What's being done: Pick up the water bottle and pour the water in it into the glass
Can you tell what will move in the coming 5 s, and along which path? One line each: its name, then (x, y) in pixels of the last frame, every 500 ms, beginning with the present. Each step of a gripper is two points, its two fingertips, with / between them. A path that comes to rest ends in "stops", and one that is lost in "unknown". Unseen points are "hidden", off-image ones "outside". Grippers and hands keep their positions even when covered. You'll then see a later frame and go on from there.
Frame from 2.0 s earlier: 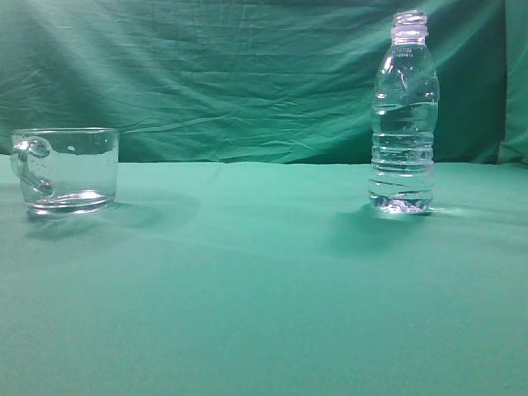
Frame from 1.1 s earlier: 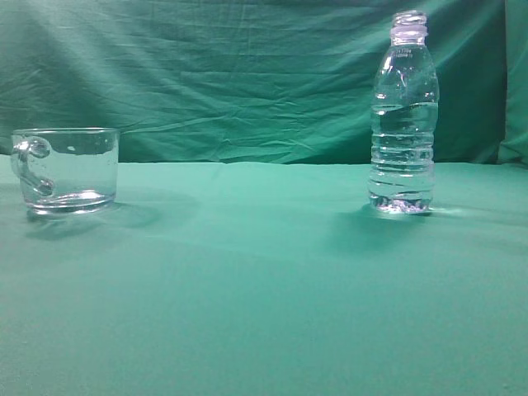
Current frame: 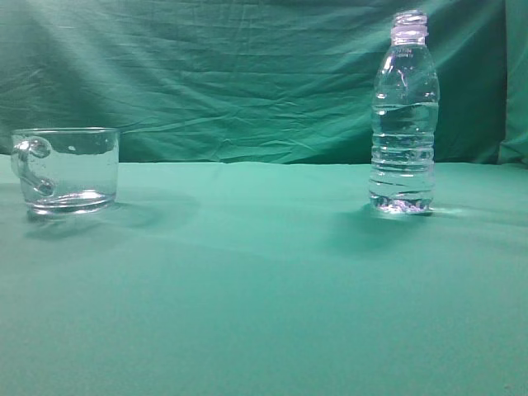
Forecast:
clear plastic water bottle: (404, 116) (404, 116) (404, 116) (404, 116) (404, 116) (404, 116) (404, 116) (402, 115) (354, 35) (278, 34) (202, 64)
robot's right gripper: outside outside outside (438, 39)/(511, 54) (377, 90)/(443, 98) (359, 127)/(422, 132) (361, 137)/(407, 140) (372, 140)/(398, 141) (324, 61)/(349, 59) (267, 39)/(286, 33) (190, 96)/(204, 85)

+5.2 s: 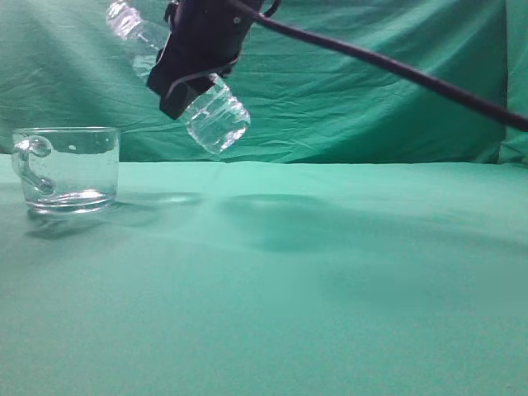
clear plastic water bottle: (178, 80) (159, 72) (153, 72) (151, 75) (154, 77) (157, 80) (161, 82) (161, 82) (166, 76) (215, 27) hidden
robot's right gripper: (174, 110)/(188, 97) (165, 104)/(173, 87) (155, 106)/(160, 87) (159, 105)/(158, 84) (161, 104)/(157, 83) (166, 105)/(160, 83) (172, 106)/(164, 85) (172, 106)/(165, 85) (167, 106)/(169, 86) (195, 34)/(218, 31) outside

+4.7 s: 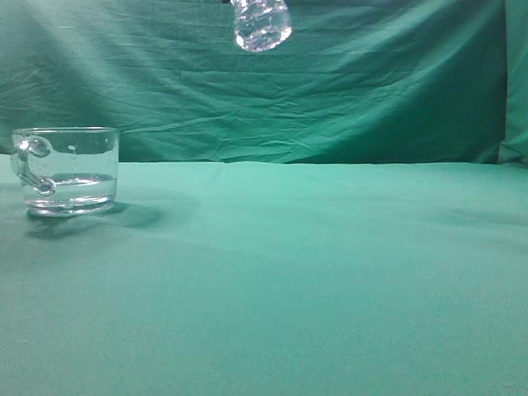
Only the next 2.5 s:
clear plastic water bottle: (243, 0) hidden hidden (442, 33) (431, 85) (423, 118)
robot's right gripper: outside outside outside (423, 18)/(445, 24) (385, 125)/(404, 125) (383, 140)/(402, 139)

